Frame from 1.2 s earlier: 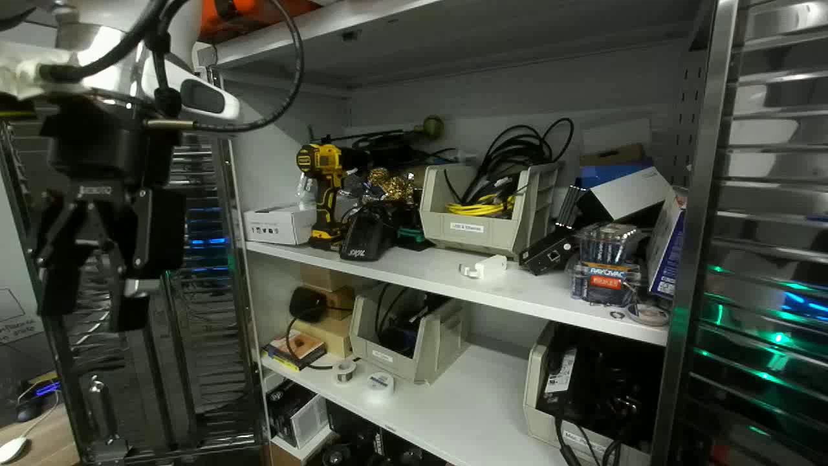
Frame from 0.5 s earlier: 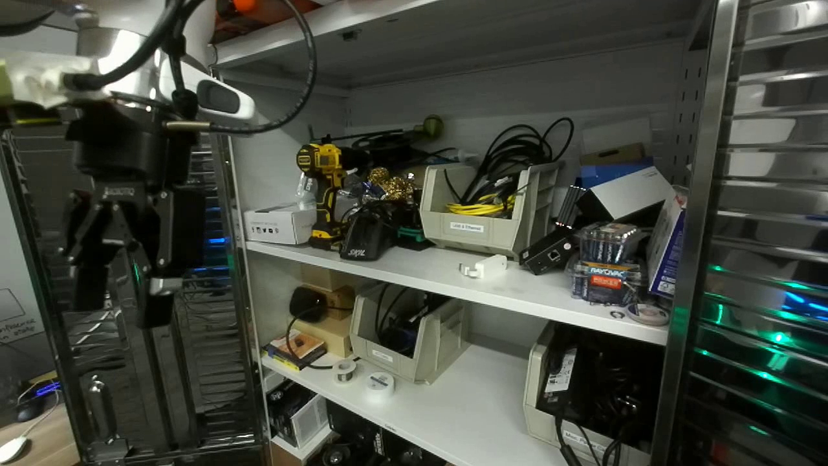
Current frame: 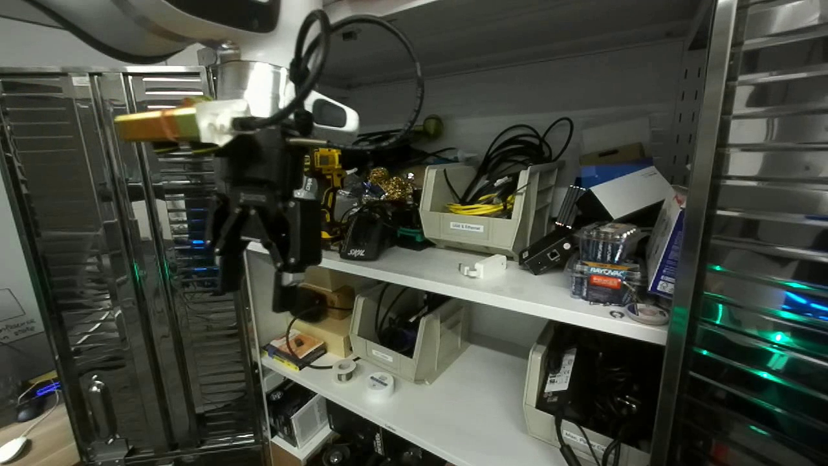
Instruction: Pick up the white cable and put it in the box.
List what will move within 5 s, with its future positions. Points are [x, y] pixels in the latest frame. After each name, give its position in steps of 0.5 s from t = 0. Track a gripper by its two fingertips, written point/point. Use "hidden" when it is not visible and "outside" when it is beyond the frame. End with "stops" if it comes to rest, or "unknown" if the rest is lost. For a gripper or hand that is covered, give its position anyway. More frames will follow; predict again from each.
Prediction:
white cable with adapter: [484, 268] [484, 268] [484, 268] [484, 268] [484, 268] [484, 268] [484, 268] [484, 268] [473, 263] [460, 256] [447, 249]
gripper: [278, 312]/[227, 294] [381, 279]/[331, 268] [462, 256]/[410, 255] [495, 266]/[443, 257] [506, 276]/[458, 263] [508, 258]/[462, 248] [515, 264]/[470, 253] [504, 271]/[481, 265] [495, 274]/[486, 271] [460, 263]/[452, 260] [453, 252]/[444, 250]

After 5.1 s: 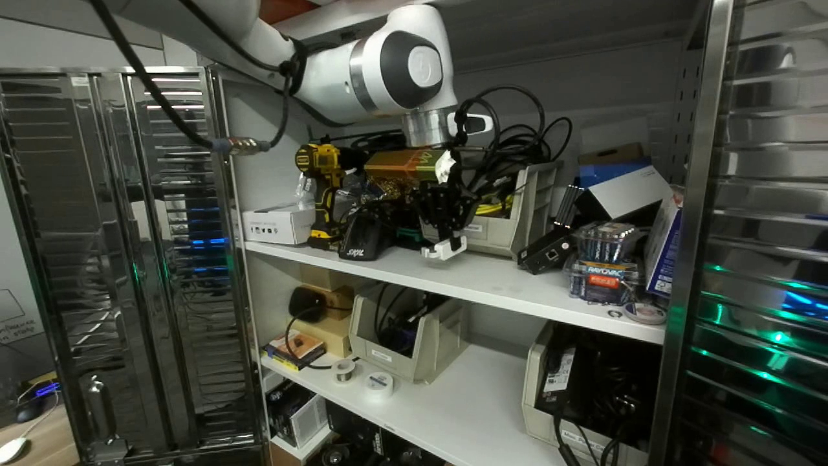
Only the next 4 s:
white cable with adapter: [445, 249] [443, 226] [445, 203] [460, 179] [475, 155] [476, 199] [475, 205] stops
gripper: [455, 250]/[447, 248] [447, 239]/[439, 239] [455, 200]/[447, 202] [473, 174]/[465, 177] [488, 146]/[481, 150] [507, 165]/[487, 173] [491, 151]/[458, 164] [442, 208]/[408, 208] [349, 249]/[319, 240]

